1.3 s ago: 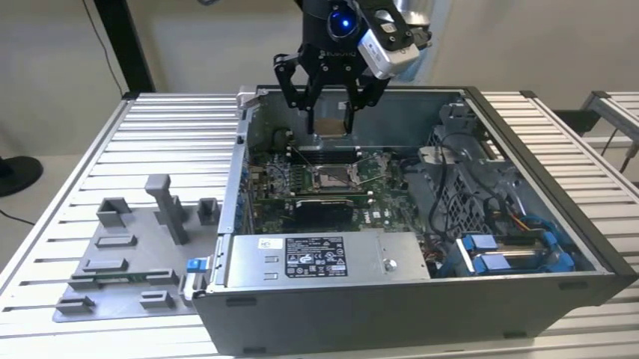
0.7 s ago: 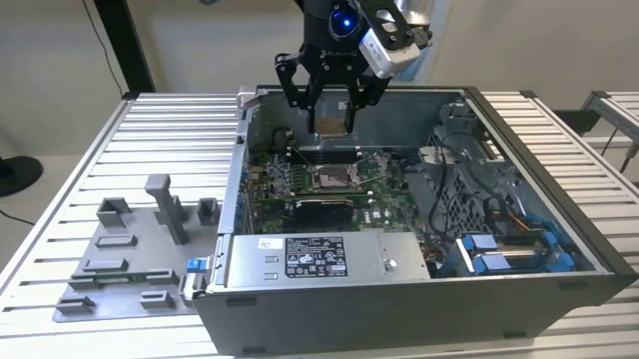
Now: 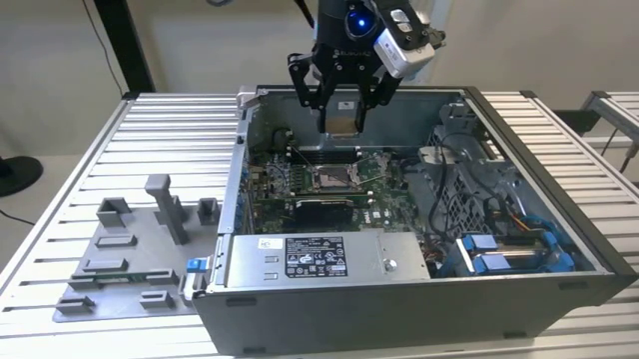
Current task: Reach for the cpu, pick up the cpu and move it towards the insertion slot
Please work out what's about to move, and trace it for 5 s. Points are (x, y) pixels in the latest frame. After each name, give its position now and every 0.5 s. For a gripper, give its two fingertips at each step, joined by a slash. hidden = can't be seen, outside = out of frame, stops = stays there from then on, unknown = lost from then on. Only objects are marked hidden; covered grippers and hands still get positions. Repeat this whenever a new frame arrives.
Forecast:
square brown CPU: (340, 126) (347, 124) (350, 123) (350, 120) (349, 117) (348, 115) (348, 112) (348, 109) (347, 107) stops
gripper: (341, 132)/(341, 132) (350, 132)/(350, 132) (351, 129)/(351, 129) (350, 126)/(350, 126) (350, 123)/(350, 123) (349, 120)/(349, 120) (349, 117)/(349, 117) (348, 115)/(348, 115) (348, 112)/(348, 112) stops

